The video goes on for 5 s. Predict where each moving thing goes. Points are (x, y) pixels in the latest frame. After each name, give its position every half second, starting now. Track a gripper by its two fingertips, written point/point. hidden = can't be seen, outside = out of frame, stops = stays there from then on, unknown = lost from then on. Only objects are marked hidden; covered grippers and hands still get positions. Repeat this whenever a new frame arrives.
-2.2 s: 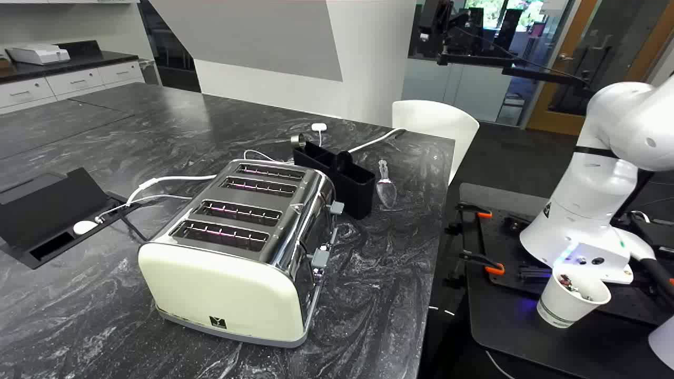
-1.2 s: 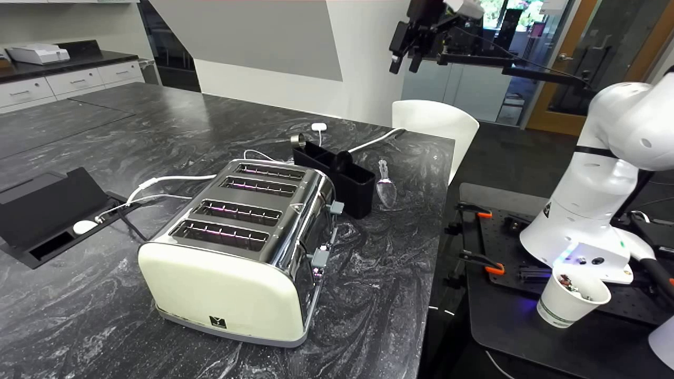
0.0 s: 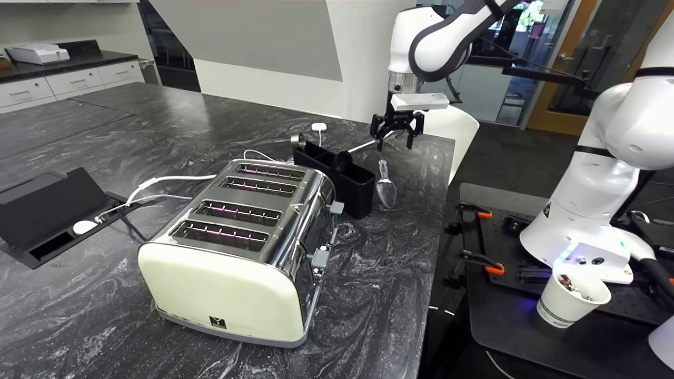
clear plastic scoop: (385, 186) (385, 186) (385, 186) (385, 186) (387, 186) (387, 168) (385, 139) (382, 109) (376, 87) (380, 80) (386, 76)
gripper: (407, 147)/(380, 150) (397, 161)/(370, 160) (399, 171)/(372, 171) (398, 176)/(374, 177) (389, 177)/(379, 177) (389, 171)/(382, 171) (391, 130)/(384, 128) (372, 106)/(365, 101) (366, 102)/(358, 97) (382, 93)/(373, 88) (383, 107)/(373, 103)

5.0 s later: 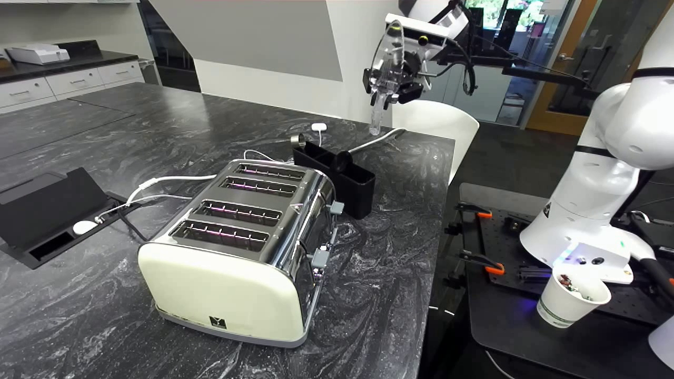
clear plastic scoop: (386, 76) (366, 100) (371, 116) (373, 138) (372, 160) (369, 172) stops
gripper: (383, 107)/(373, 103) (368, 131)/(359, 129) (369, 145)/(360, 141) (372, 158)/(363, 154) (376, 170)/(360, 163) (382, 160)/(350, 142) (392, 121)/(359, 102) (384, 116)/(355, 104) (374, 119)/(346, 111) (359, 131)/(335, 136) (351, 132)/(331, 140)

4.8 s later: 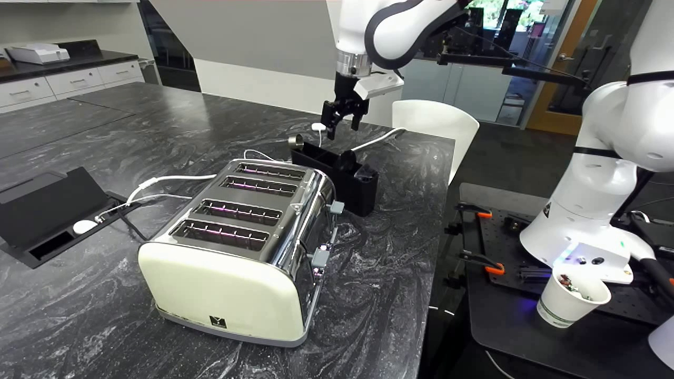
clear plastic scoop: (369, 172) (369, 172) (369, 172) (369, 172) (369, 172) (373, 170) (372, 163) (365, 149) (356, 132) (359, 130) (364, 125)
black utensil caddy: (336, 179) (336, 179) (336, 179) (336, 179) (336, 179) (338, 178) (339, 171) (340, 158) (347, 146) (362, 145) (382, 143)
black plastic spoon: (343, 171) (343, 171) (343, 171) (343, 171) (343, 171) (346, 169) (344, 160) (340, 144) (340, 126) (352, 120) (368, 120)
metal spoon: (301, 151) (301, 151) (301, 151) (301, 151) (301, 151) (302, 151) (308, 142) (318, 127) (336, 112) hidden (408, 121)
gripper: (353, 129)/(331, 138) (349, 136)/(330, 145) (353, 143)/(335, 153) (350, 151)/(333, 163) (343, 162)/(335, 167) (339, 164)/(337, 166) (341, 158)/(338, 160) (347, 147)/(343, 148) (356, 135)/(351, 135) (378, 134)/(373, 133) (399, 135)/(395, 134)

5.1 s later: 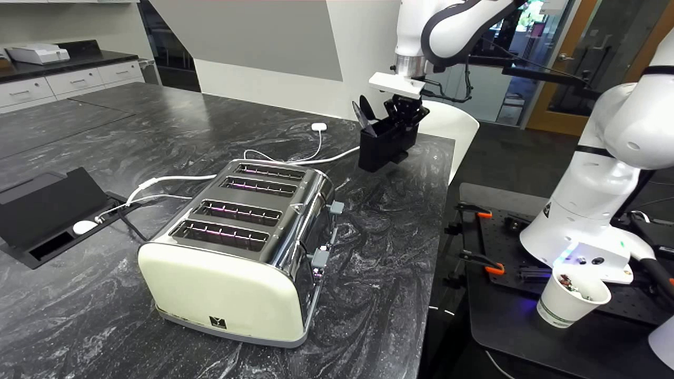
gripper: (404, 136)/(400, 135) (410, 141)/(407, 140) (405, 145)/(402, 144) (402, 147)/(399, 145) (404, 148)/(394, 142) (408, 136)/(387, 124) (418, 120)/(395, 108) (406, 121)/(387, 110) (392, 128)/(377, 114) (388, 134)/(374, 122) (379, 136)/(371, 129)

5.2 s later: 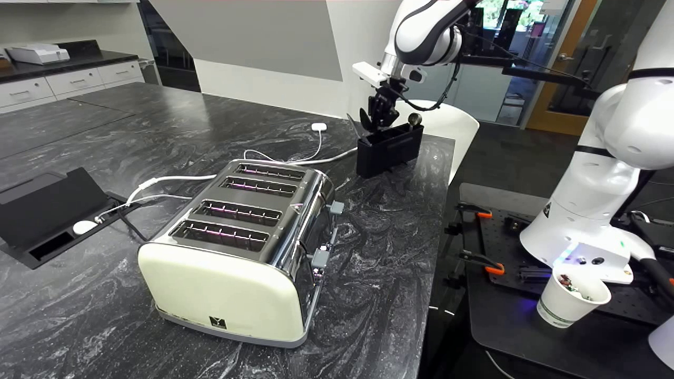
black plastic spoon: (373, 130) (371, 129) (371, 120) (371, 100) (372, 80) (396, 82) (401, 106) (391, 135) (382, 162) (379, 179) (377, 191)
gripper: (376, 135)/(372, 131) (375, 134)/(372, 132) (372, 128)/(370, 126) (372, 113)/(369, 110) (372, 87)/(369, 83) (399, 90)/(395, 87) (405, 112)/(399, 109) (388, 140)/(384, 138) (382, 162)/(377, 159) (381, 183)/(377, 181) (379, 195)/(374, 193)

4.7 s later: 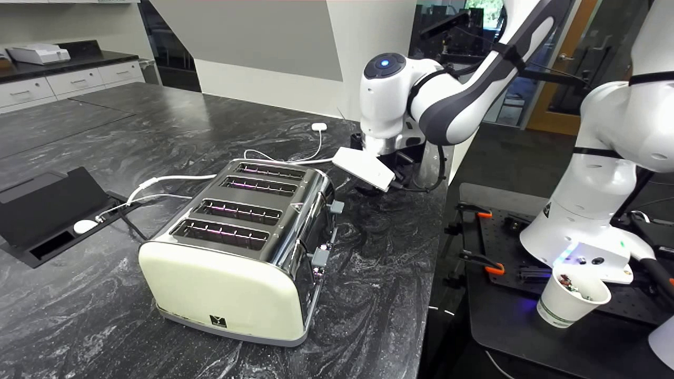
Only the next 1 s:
gripper: (380, 191)/(376, 189) (380, 196)/(369, 190) (380, 175)/(355, 159)

